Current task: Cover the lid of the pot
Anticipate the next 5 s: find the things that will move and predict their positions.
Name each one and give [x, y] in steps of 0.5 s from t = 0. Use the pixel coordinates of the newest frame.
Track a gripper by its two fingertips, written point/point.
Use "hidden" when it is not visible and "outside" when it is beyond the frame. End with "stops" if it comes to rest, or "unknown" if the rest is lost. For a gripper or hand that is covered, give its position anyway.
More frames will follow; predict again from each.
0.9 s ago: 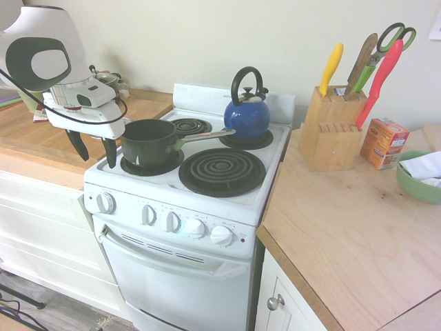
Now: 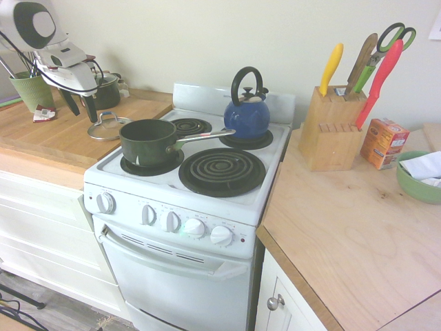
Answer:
glass pot lid: [110, 128] [110, 128] [110, 128] [110, 128] [110, 128] [111, 127] [111, 111] [122, 97] [138, 114] [145, 121] [150, 125]
gripper: [94, 121]/[77, 115] [99, 117]/[94, 107] [107, 121]/[105, 112] [110, 122]/[109, 114] [111, 121]/[110, 115] [111, 120]/[111, 119] [111, 106]/[111, 106] [123, 86]/[123, 86] [138, 102]/[138, 102] [150, 112]/[150, 112] [151, 115]/[151, 115]

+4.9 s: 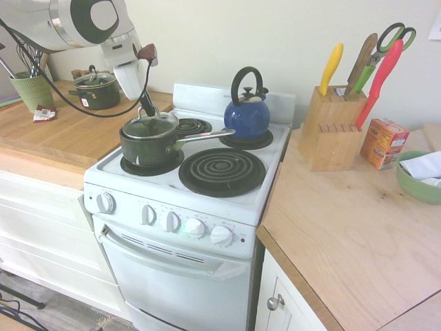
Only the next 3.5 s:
gripper: [152, 114]/[152, 114] [148, 116]/[148, 116] [152, 115]/[152, 115] [152, 114]/[152, 114] [142, 115]/[142, 115] [144, 119]/[144, 119] [146, 118]/[146, 118] [146, 118]/[145, 115]

